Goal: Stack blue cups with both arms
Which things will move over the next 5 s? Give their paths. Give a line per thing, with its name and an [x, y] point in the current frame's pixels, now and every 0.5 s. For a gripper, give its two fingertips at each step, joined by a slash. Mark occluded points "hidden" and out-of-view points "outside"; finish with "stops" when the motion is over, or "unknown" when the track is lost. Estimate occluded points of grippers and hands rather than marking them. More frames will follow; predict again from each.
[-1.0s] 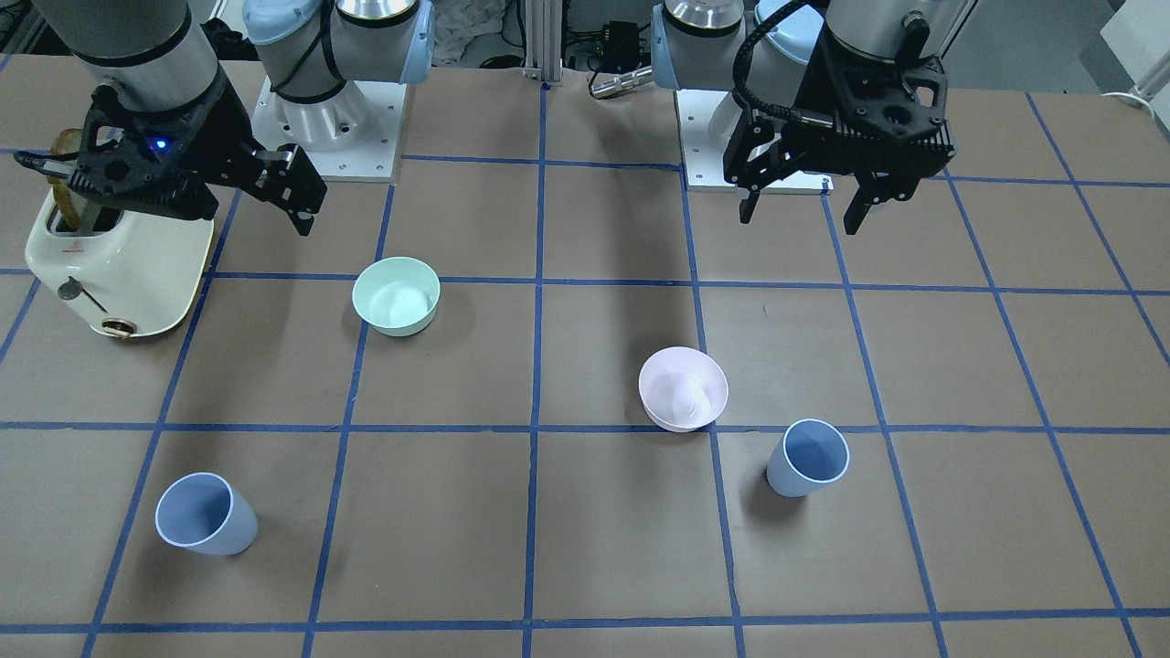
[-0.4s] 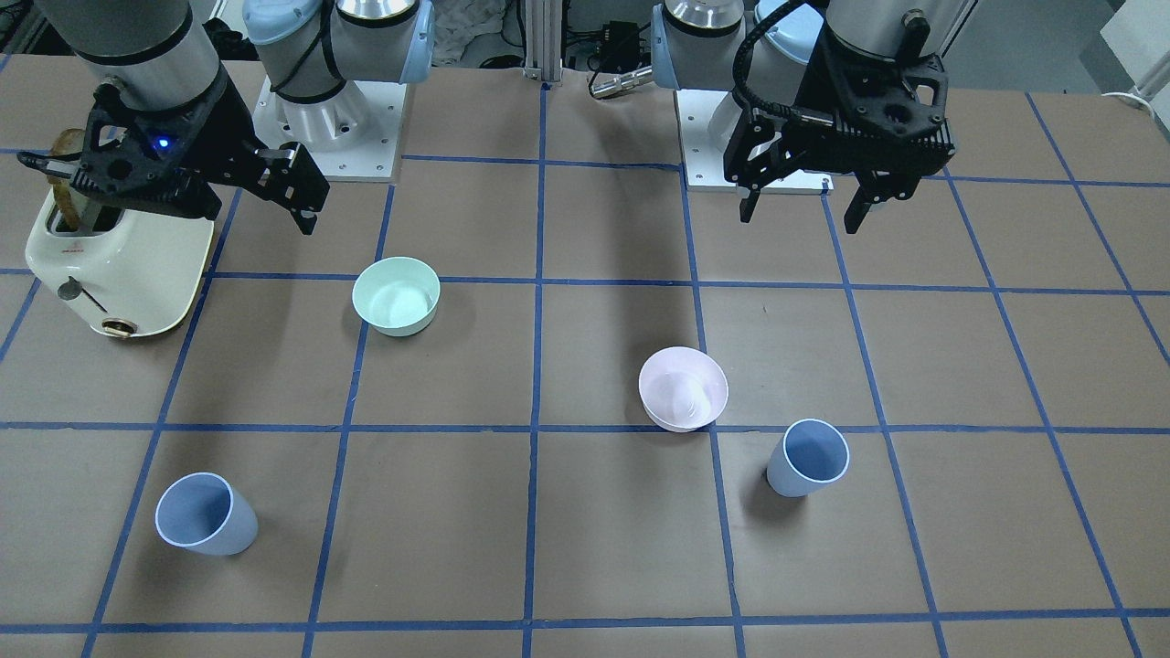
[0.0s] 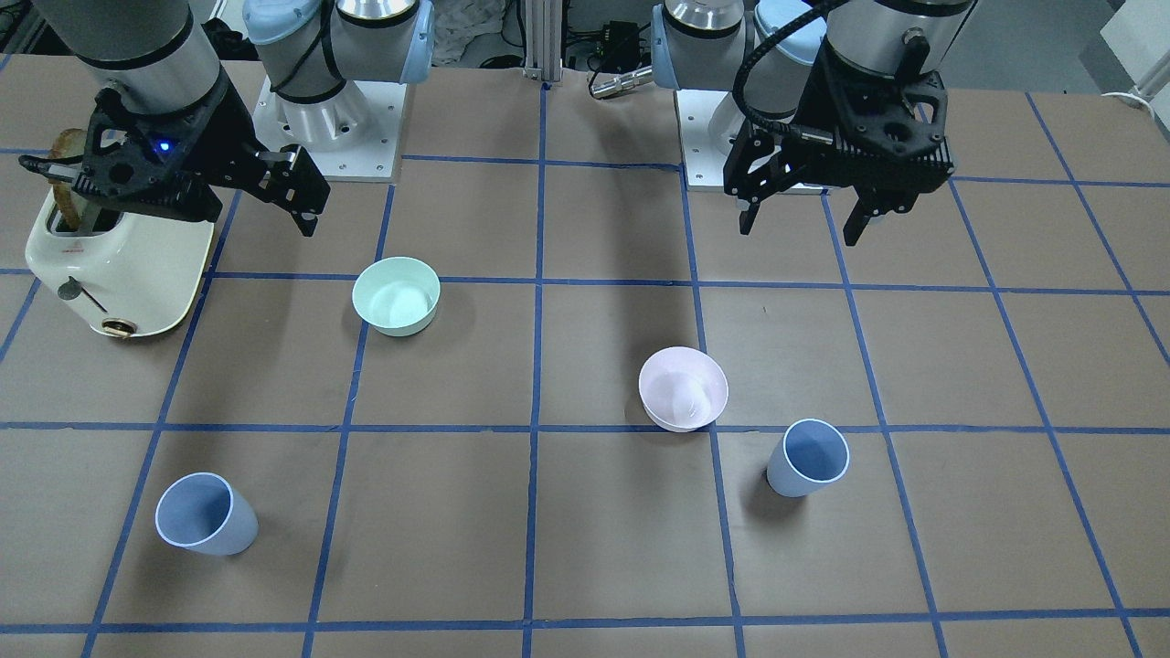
blue cup: [808, 457] [808, 457] [808, 457] [795, 459] [701, 473] [627, 481] [581, 483] [541, 484] stops
blue cup: [207, 514] [207, 514] [207, 514] [207, 514] [207, 514] [207, 514] [207, 514] [207, 514] [206, 520] [205, 526] [239, 520]
robot's left gripper: [841, 243]/[746, 233] [809, 391]/[724, 381] [816, 445]/[741, 441] [803, 467]/[765, 467] [716, 474]/[712, 474] [576, 468]/[572, 468] [527, 475]/[523, 475] [550, 484]/[513, 489] [662, 416]/[572, 419] [754, 258]/[659, 249] [793, 219]/[703, 217]
robot's right gripper: [309, 230]/[222, 217] [309, 232]/[223, 218] [311, 233]/[224, 220] [306, 244]/[218, 232] [264, 302]/[176, 288] [197, 421]/[111, 408] [192, 479]/[114, 465] [190, 503]/[116, 488] [194, 511]/[131, 498] [181, 535]/[157, 530] [185, 523]/[181, 523]

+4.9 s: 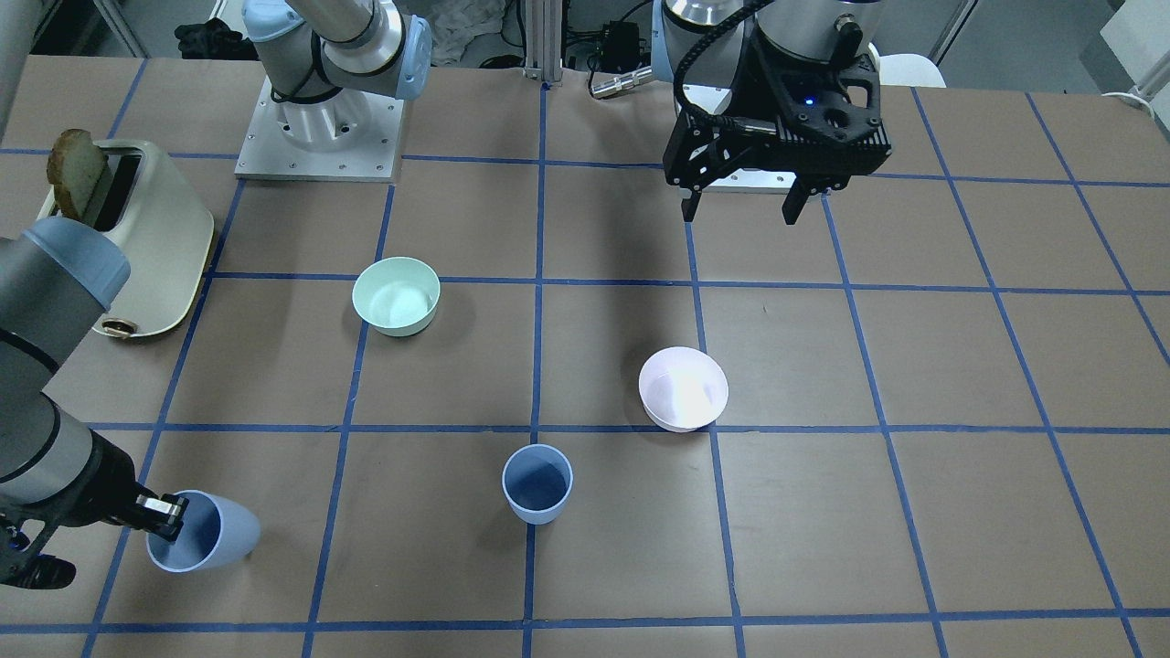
blue cup: [205, 530] [323, 495] [442, 459] [515, 446] [525, 465] [529, 467] stops
robot's left gripper: [781, 220]/[690, 217] [809, 220]/[718, 218] stops
robot's right gripper: [176, 530]/[173, 530] [264, 493]/[260, 493] [421, 436]/[417, 435] [487, 447]/[483, 446] [494, 463]/[489, 462] [498, 456]/[494, 455] [502, 457]/[495, 455] [520, 461]/[474, 451] [492, 446]/[407, 430] [360, 376]/[267, 364] [297, 276]/[199, 269]

